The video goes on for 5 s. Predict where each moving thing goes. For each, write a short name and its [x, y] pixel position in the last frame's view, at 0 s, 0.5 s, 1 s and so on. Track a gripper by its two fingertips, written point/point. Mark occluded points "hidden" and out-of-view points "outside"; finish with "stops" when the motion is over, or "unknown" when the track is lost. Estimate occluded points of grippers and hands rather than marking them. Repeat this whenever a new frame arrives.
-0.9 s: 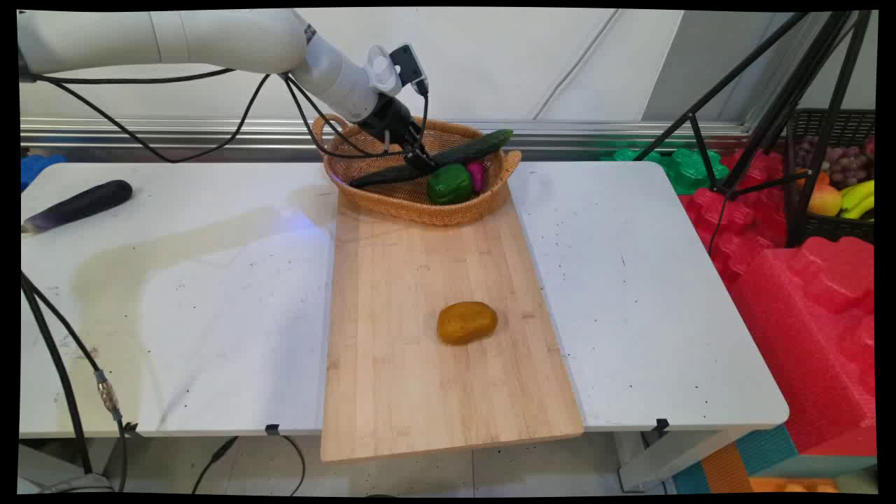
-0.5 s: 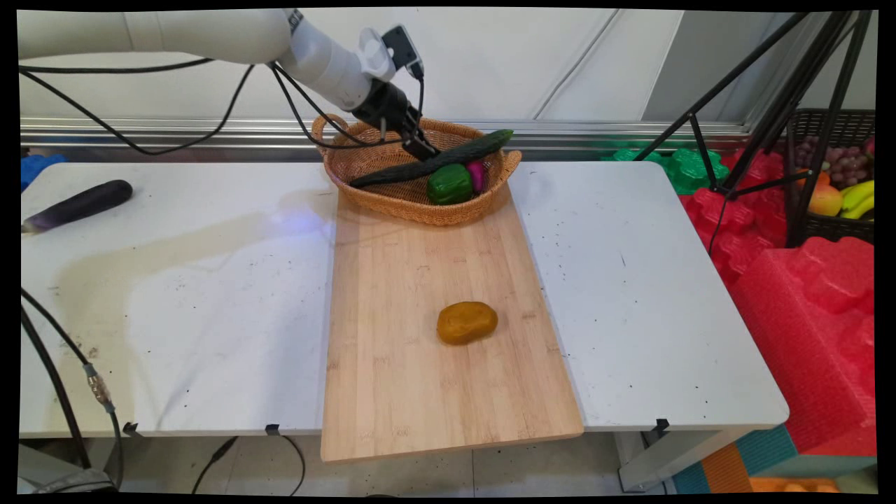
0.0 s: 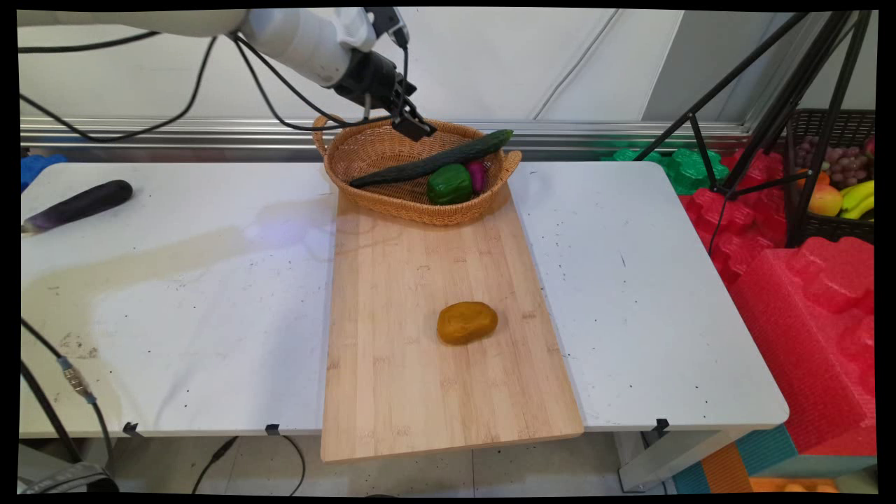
yellow-brown potato: [466, 322] [466, 322] [466, 322] [466, 322] [466, 322] [466, 322] [466, 322] [467, 323] [469, 324] [470, 289] [472, 241]
black robot gripper: [434, 132]/[421, 116] [421, 142]/[404, 98] [397, 195]/[384, 142] [383, 244]/[371, 186] [404, 280]/[390, 221] [433, 307]/[418, 250] [457, 327]/[444, 272] [464, 333]/[454, 286] [471, 340]/[465, 300] [479, 305]/[470, 269] [487, 255]/[473, 221]

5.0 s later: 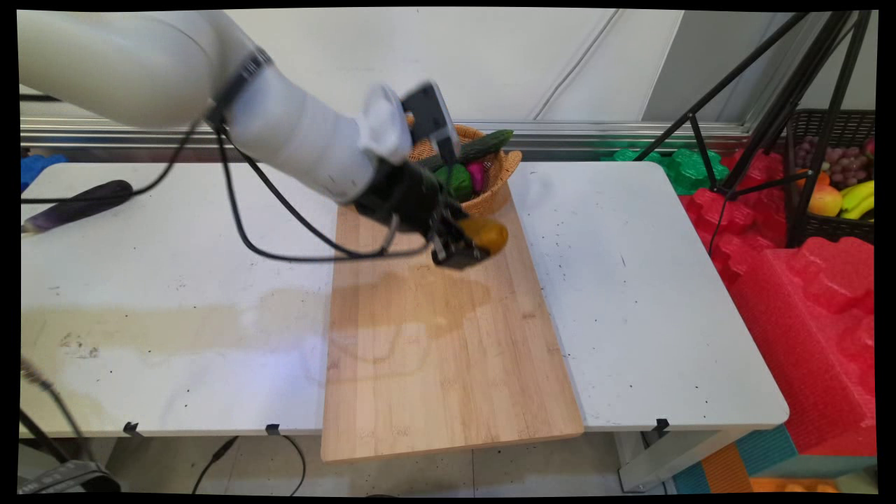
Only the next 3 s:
yellow-brown potato: [472, 241] [452, 137] [421, 70] [401, 77] [391, 108] [386, 134] [384, 151]
black robot gripper: [487, 255]/[473, 221] [464, 147]/[448, 119] [435, 77]/[424, 59] [414, 86]/[405, 69] [400, 116]/[392, 99] [394, 144]/[388, 127] [395, 158]/[388, 141]

